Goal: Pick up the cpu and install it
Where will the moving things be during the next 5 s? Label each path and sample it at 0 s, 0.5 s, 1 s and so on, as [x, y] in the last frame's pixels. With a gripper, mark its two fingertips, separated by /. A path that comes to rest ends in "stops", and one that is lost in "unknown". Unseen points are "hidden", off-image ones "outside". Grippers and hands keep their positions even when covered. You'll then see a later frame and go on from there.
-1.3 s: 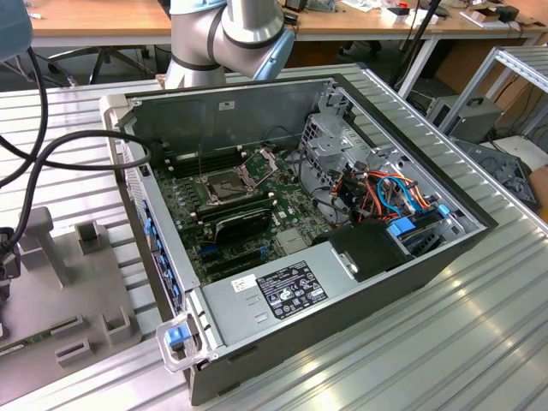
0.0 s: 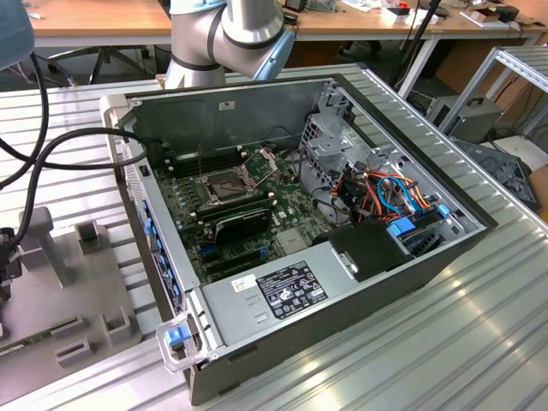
gripper: [11, 292]/outside [12, 293]/outside [12, 294]/outside [13, 294]/outside [13, 295]/outside [14, 295]/outside [14, 296]/outside [15, 296]/outside [17, 299]/outside stops

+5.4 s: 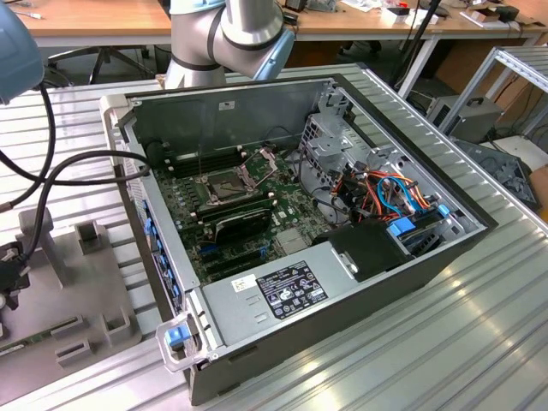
gripper: [19, 301]/outside [19, 301]/outside [20, 302]/outside [20, 302]/outside [21, 303]/outside [20, 303]/outside [10, 307]/outside stops

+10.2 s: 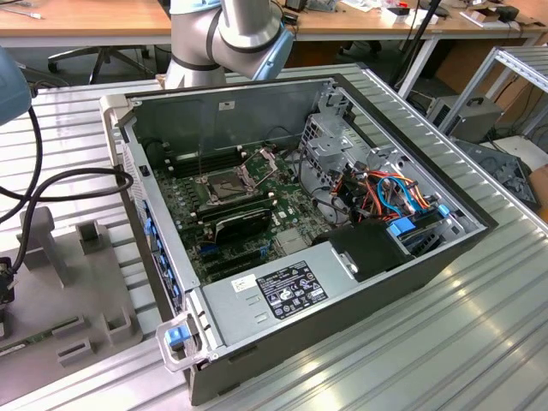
gripper: [5, 314]/outside [5, 314]/outside [6, 314]/outside [5, 314]/outside [3, 312]/outside [2, 311]/outside [2, 311]/outside [0, 309]/outside outside stops

